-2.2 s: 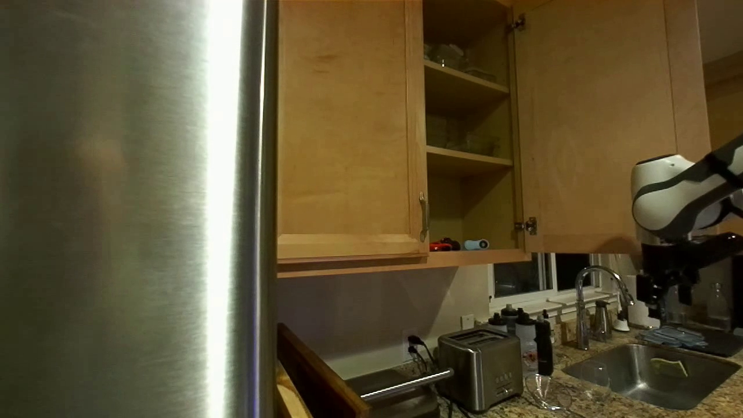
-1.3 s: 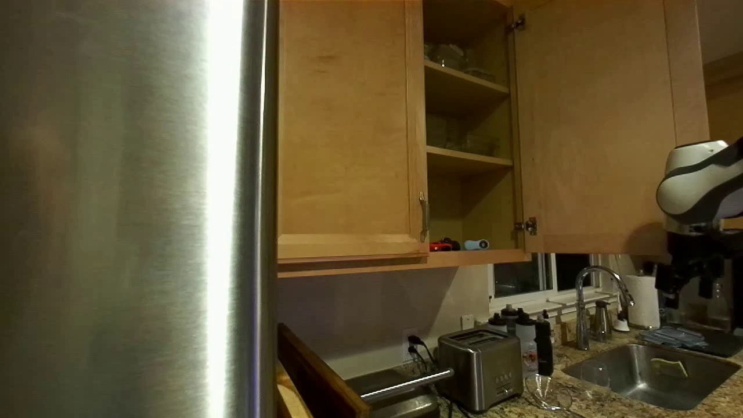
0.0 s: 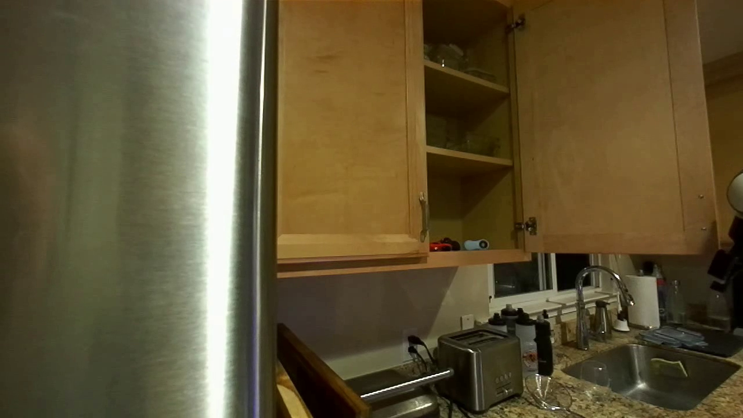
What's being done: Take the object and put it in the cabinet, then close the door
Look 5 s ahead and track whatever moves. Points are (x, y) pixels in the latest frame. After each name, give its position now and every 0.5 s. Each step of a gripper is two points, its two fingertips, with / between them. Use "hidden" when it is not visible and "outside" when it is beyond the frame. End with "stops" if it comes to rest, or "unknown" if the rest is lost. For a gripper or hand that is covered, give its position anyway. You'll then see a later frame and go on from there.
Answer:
wooden cabinet door: (611, 118) (611, 118) (611, 118) (611, 118) (610, 118) (606, 118) (594, 118) (572, 118) (572, 118) (581, 118) (582, 118)
gripper: outside/(720, 289) outside/(713, 272) (726, 248)/(695, 261) (708, 250)/(681, 263) (704, 253)/(684, 270) (696, 252)/(684, 273) (679, 249)/(679, 272) (625, 243)/(637, 269) (630, 259)/(640, 282) (665, 282)/(663, 302) (670, 276)/(659, 294)

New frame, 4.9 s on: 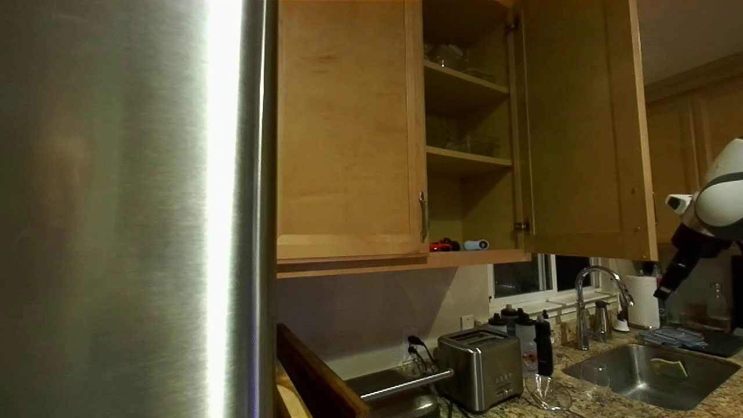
wooden cabinet door: (582, 118) (582, 118) (576, 118) (559, 118) (532, 119) (513, 120) (501, 121) (497, 121) (494, 121) (490, 121) (486, 121)
gripper: (673, 278)/(661, 296) (655, 257)/(642, 276) (637, 238)/(626, 259) (599, 221)/(595, 245) (564, 226)/(567, 251) (579, 244)/(582, 269) (619, 290)/(628, 314) (620, 294)/(630, 319) (565, 290)/(576, 310) (517, 250)/(515, 258) (506, 247)/(504, 255)

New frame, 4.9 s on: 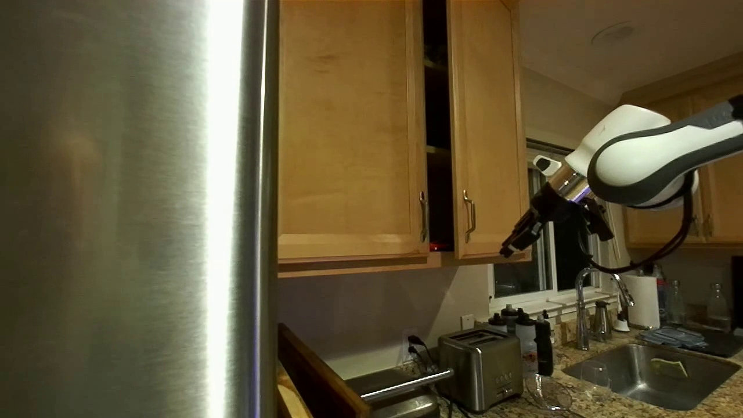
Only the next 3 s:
gripper: (505, 247)/(504, 255) (501, 244)/(496, 251) (466, 238)/(466, 238) (450, 230)/(449, 229) (452, 238)/(451, 238) (488, 270)/(484, 270) (542, 281)/(528, 285)

